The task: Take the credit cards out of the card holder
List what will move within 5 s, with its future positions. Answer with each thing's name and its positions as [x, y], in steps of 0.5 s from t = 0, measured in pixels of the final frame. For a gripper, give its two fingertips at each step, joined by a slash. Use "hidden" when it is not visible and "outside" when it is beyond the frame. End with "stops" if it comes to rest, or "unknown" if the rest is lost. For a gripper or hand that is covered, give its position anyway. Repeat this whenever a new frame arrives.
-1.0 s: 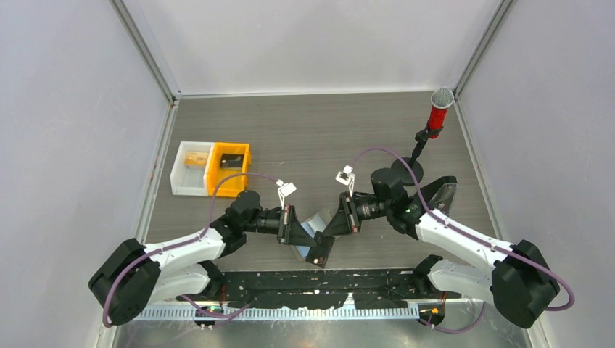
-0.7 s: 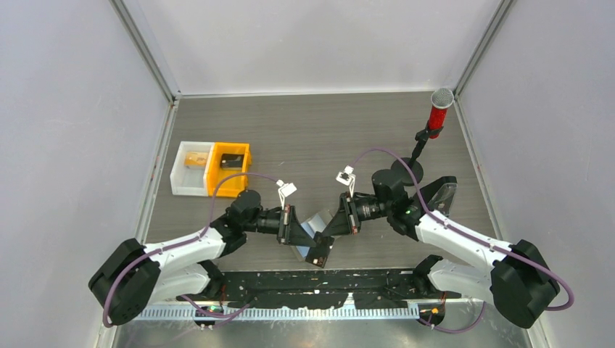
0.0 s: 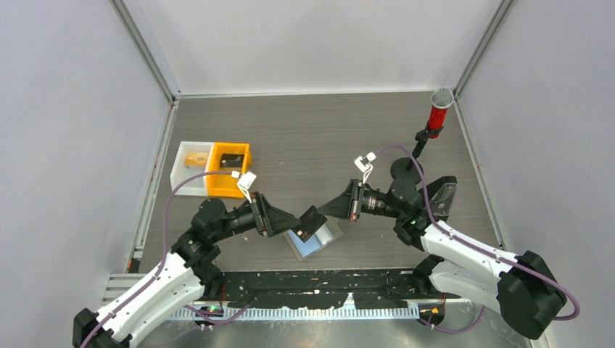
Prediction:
black credit card: [309, 223] [314, 211] [319, 203] [318, 204] [309, 193] [289, 179] [253, 165] [229, 163] [224, 158] [227, 153] [232, 159]
robot's left gripper: [294, 216]/[300, 219] [298, 211]/[301, 211] [302, 206]/[303, 205] [305, 205]/[306, 205] [306, 204]/[306, 204] [277, 180]/[277, 180] [240, 165]/[240, 165] [215, 158]/[215, 158] [213, 153]/[213, 153] [220, 147]/[220, 146] [221, 151]/[221, 151]
robot's right gripper: [318, 210]/[318, 209] [328, 198]/[328, 198] [335, 195]/[335, 195] [336, 196]/[336, 197] [337, 199]/[337, 200] [343, 209]/[345, 208] [342, 219]/[349, 217] [340, 222]/[351, 219] [334, 222]/[349, 219] [331, 214]/[346, 211] [330, 211]/[345, 208]

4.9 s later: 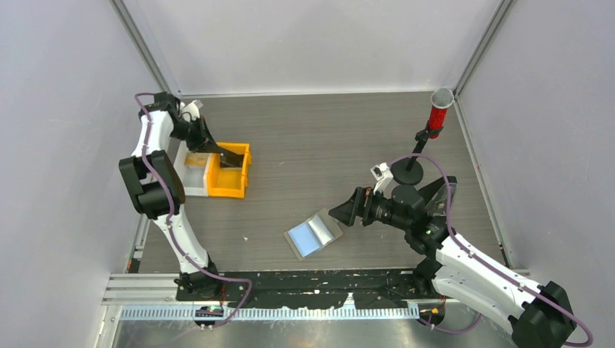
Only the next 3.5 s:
robot's left gripper: [221, 151]/[221, 151] [222, 151]/[222, 151] [223, 151]/[223, 151] [221, 149]/[223, 148] [220, 139]/[225, 136] [243, 141]/[251, 138] [251, 180]/[263, 184] [243, 193]/[264, 200]
robot's right gripper: [330, 212]/[345, 208] [329, 211]/[345, 208] [329, 211]/[345, 208] [329, 211]/[344, 208] [329, 208]/[345, 206] [337, 184]/[360, 179] [349, 180]/[374, 175] [354, 186]/[379, 182]

